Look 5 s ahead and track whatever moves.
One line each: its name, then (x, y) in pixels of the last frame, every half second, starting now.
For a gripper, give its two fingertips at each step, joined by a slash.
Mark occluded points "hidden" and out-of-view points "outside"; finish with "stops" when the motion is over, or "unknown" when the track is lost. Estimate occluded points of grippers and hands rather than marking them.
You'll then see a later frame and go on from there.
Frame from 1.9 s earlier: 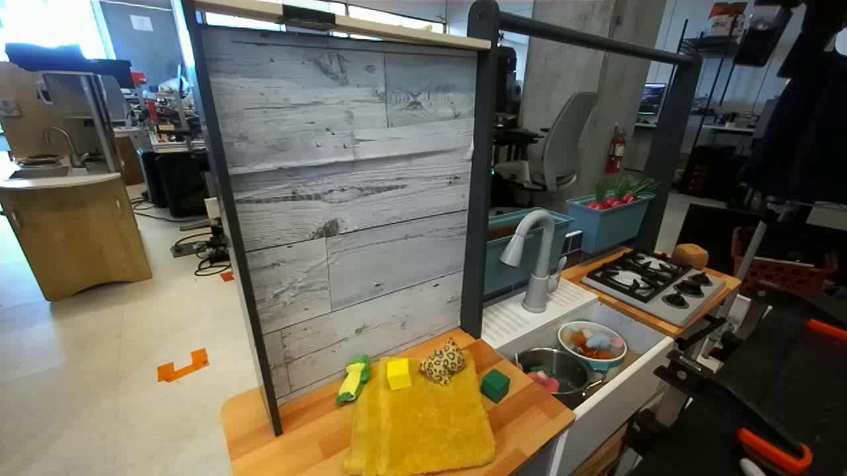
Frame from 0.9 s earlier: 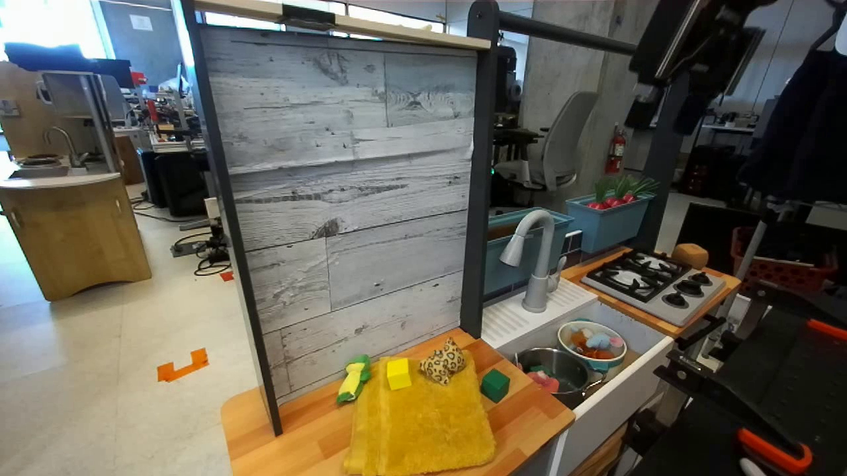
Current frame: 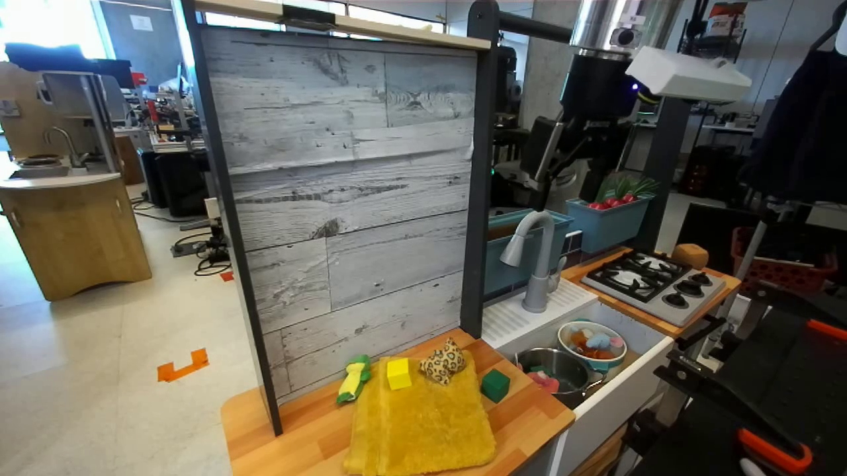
leopard print plush toy: (443, 362) (443, 362) (443, 362) (427, 366) (416, 356) (488, 330) (558, 357) (572, 362) (552, 360) (547, 365) (547, 365)
yellow cube: (398, 373) (398, 373) (398, 373) (393, 374) (378, 383) stops
plush corn toy: (353, 379) (353, 379) (353, 379) (337, 383) (325, 392) stops
yellow towel: (418, 415) (418, 415) (418, 415) (406, 418) (400, 420) stops
gripper: (585, 200)/(537, 209) (528, 263)/(474, 271) (465, 339)/(410, 352) (439, 357)/(407, 364) (421, 345)/(416, 345) (483, 306)/(480, 306) (577, 344)/(574, 344) (575, 349)/(572, 349) (560, 324)/(542, 326) (518, 285)/(470, 280) (496, 291)/(438, 285)

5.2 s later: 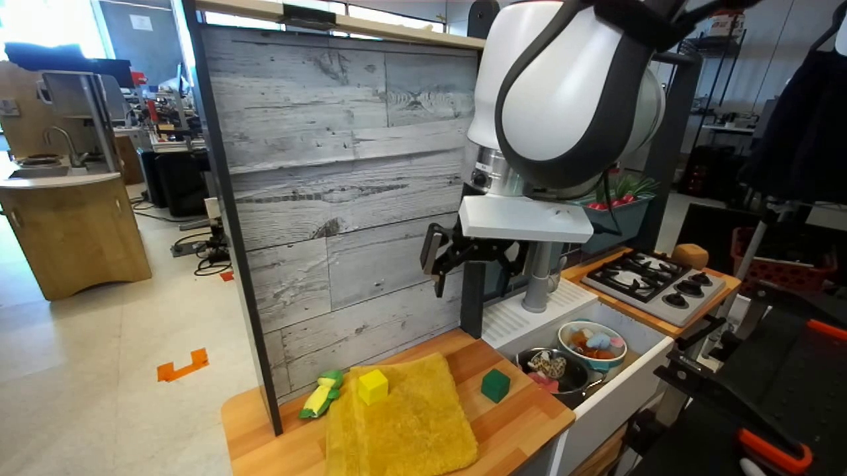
green cube: (495, 385) (495, 385) (495, 385) (495, 385) (495, 385) (495, 385) (495, 385) (496, 383) (508, 358) (559, 341) (613, 336)
gripper: (498, 293)/(442, 293) (501, 284)/(458, 293) (506, 287)/(468, 297) (480, 333)/(440, 354) (492, 365)/(454, 396) (504, 358)/(469, 389) (509, 373)/(484, 396) (516, 382)/(502, 393) (503, 361)/(488, 370) (594, 330)/(580, 338) (637, 337)/(622, 343)

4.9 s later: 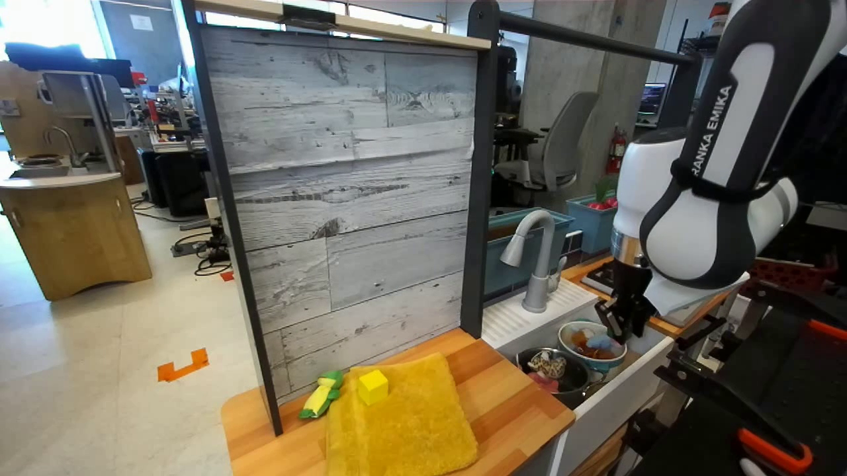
gripper: (636, 335)/(621, 341) (626, 336)/(604, 340) (583, 309)/(539, 308) (486, 243)/(437, 234) (477, 242)/(428, 230) (438, 289)/(383, 292) (429, 334)/(379, 348) (390, 344)/(336, 353) (370, 381)/(309, 395) (382, 394)/(322, 412) (388, 394)/(350, 406)

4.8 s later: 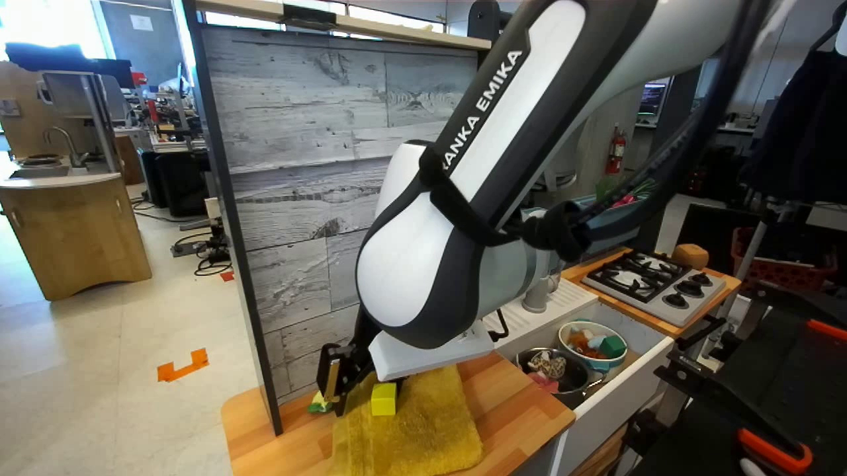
yellow cube: (384, 399) (377, 402) (374, 403) (373, 403) (373, 403) (371, 404) (374, 389) (454, 373) (545, 355) (560, 381) (565, 385)
gripper: (392, 392)/(340, 408) (376, 393)/(358, 398) (365, 364)/(361, 365) (393, 374)/(354, 384) (399, 382)/(336, 400) (389, 402)/(360, 412) (389, 393)/(365, 401) (455, 341)/(431, 348) (563, 353)/(543, 359) (578, 350)/(554, 357) (531, 302)/(484, 308)

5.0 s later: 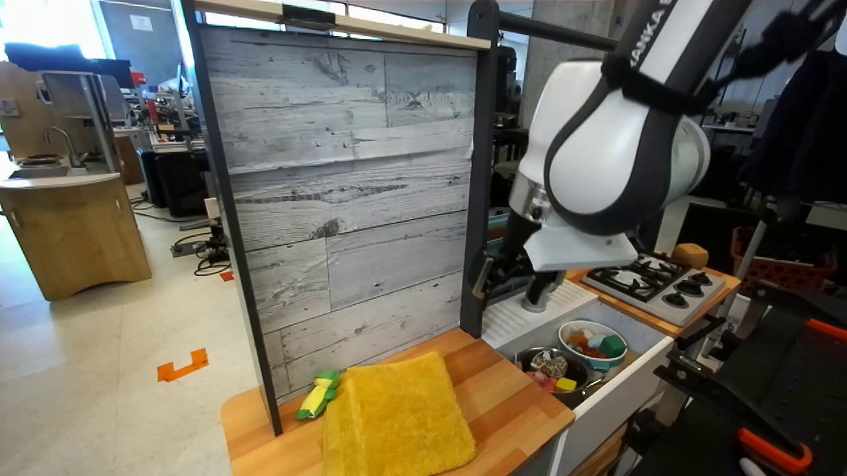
plush corn toy: (319, 395) (319, 395) (319, 395) (319, 395) (319, 395) (319, 395) (319, 396) (323, 397) (414, 352) (547, 316) (564, 321)
gripper: (531, 302)/(484, 308) (446, 255)/(395, 260) (440, 280)/(389, 289) (380, 326)/(326, 345) (365, 343)/(332, 356) (347, 353)/(294, 373) (339, 380)/(312, 390) (334, 385)/(328, 387) (426, 341)/(420, 343) (556, 304)/(551, 307) (573, 305)/(562, 310)

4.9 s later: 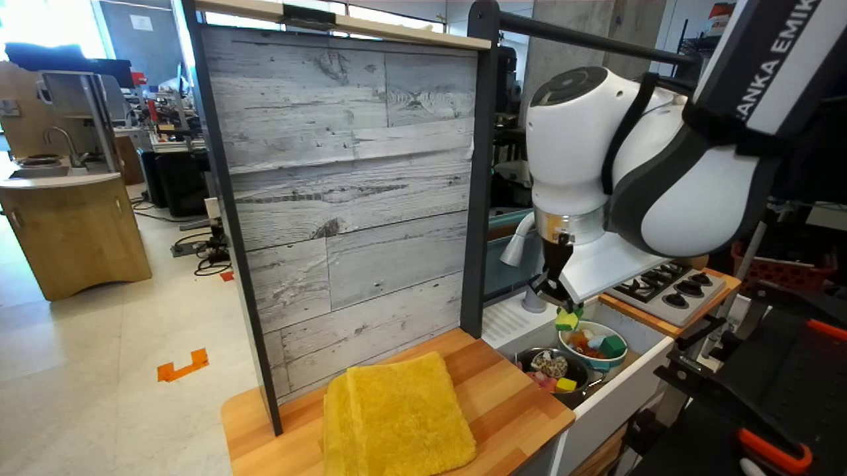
plush corn toy: (568, 316) (543, 356) (539, 364) (539, 364) hidden hidden hidden hidden hidden hidden (539, 364)
yellow towel: (396, 420) (396, 420) (396, 420) (396, 420) (396, 420) (393, 427) (384, 455) (407, 448) (451, 423) (408, 438) hidden
gripper: (576, 304)/(568, 308) (548, 293)/(510, 299) (464, 296)/(406, 299) (425, 355)/(363, 375) (434, 392)/(375, 421) (430, 411)/(371, 438) (420, 473)/outside (444, 457)/outside (495, 412)/(443, 444) (399, 469)/outside (450, 434)/(393, 471)

